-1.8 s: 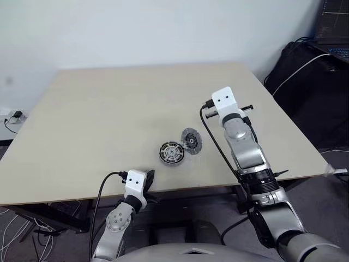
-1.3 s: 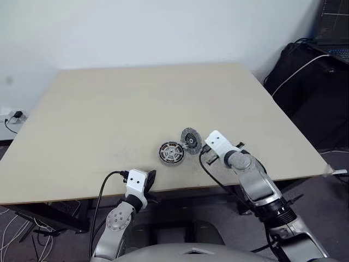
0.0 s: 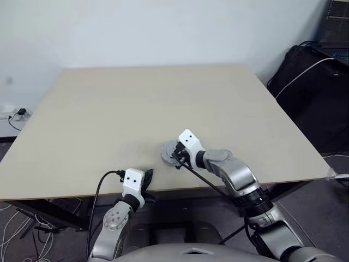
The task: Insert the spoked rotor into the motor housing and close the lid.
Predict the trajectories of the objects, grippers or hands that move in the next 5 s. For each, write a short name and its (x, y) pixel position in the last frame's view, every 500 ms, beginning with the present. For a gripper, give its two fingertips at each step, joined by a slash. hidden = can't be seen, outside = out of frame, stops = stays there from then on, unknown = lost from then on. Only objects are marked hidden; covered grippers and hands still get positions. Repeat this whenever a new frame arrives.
left gripper: (152, 169)/(147, 176) (152, 170)/(147, 176) (150, 169)/(145, 176) (148, 169)/(144, 176) (148, 169)/(143, 176) (148, 169)/(143, 176) (148, 169)/(143, 176) (148, 169)/(143, 176) (148, 147)/(146, 154) (160, 149)/(158, 155) (168, 150)/(166, 156)
right gripper: (172, 154)/(177, 144) (168, 146)/(172, 138) (167, 150)/(173, 135) (169, 157)/(175, 139) (170, 158)/(176, 142) (170, 157)/(176, 142) (170, 157)/(176, 142) (171, 158)/(176, 142) (171, 158)/(177, 143) (171, 158)/(177, 143) (173, 158)/(180, 143)

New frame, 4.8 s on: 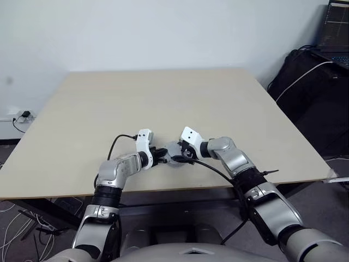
round grey motor housing: (175, 154) (177, 154) (178, 155) (178, 155) (177, 154) (175, 153) (175, 155) (173, 153) (171, 150) (166, 148) (160, 151)
round grey hinged lid: (175, 152) (177, 152) (178, 152) (178, 152) (177, 151) (174, 150) (174, 152) (173, 150) (170, 147) (165, 146) (160, 149)
left gripper: (167, 150)/(165, 156) (169, 151)/(167, 157) (170, 151)/(167, 157) (169, 151)/(167, 157) (168, 151)/(165, 157) (165, 152)/(163, 157) (165, 152)/(163, 157) (157, 152)/(155, 158) (146, 151)/(143, 158) (150, 149)/(147, 158) (152, 147)/(150, 159)
right gripper: (171, 158)/(177, 143) (177, 159)/(184, 142) (184, 145)/(196, 135) (180, 145)/(192, 145) (177, 148)/(186, 155) (176, 143)/(184, 154) (178, 152)/(181, 157) (177, 151)/(181, 156) (177, 148)/(179, 155) (173, 147)/(176, 154) (168, 150)/(172, 157)

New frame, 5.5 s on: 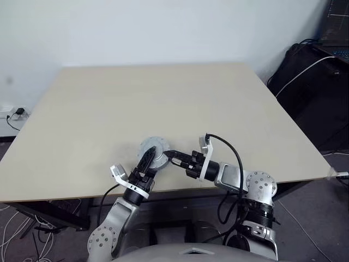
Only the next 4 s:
round grey motor housing: (154, 153) (155, 153) (145, 146) (130, 131) (127, 126) (130, 130) (129, 133) stops
round grey hinged lid: (154, 152) (155, 152) (145, 145) (130, 129) (127, 125) (130, 128) (129, 131) stops
left gripper: (155, 146)/(153, 159) (154, 149)/(152, 158) (144, 142)/(143, 150) (130, 127)/(130, 134) (127, 122)/(127, 129) (131, 123)/(130, 132) (132, 126)/(129, 134) (136, 155)/(126, 162) (123, 154)/(98, 159)
right gripper: (163, 152)/(167, 159) (164, 150)/(168, 157) (168, 153)/(177, 150) (173, 161)/(189, 145) (174, 165)/(190, 150) (173, 166)/(190, 151) (172, 168)/(188, 152) (178, 161)/(195, 150) (205, 147)/(227, 144)

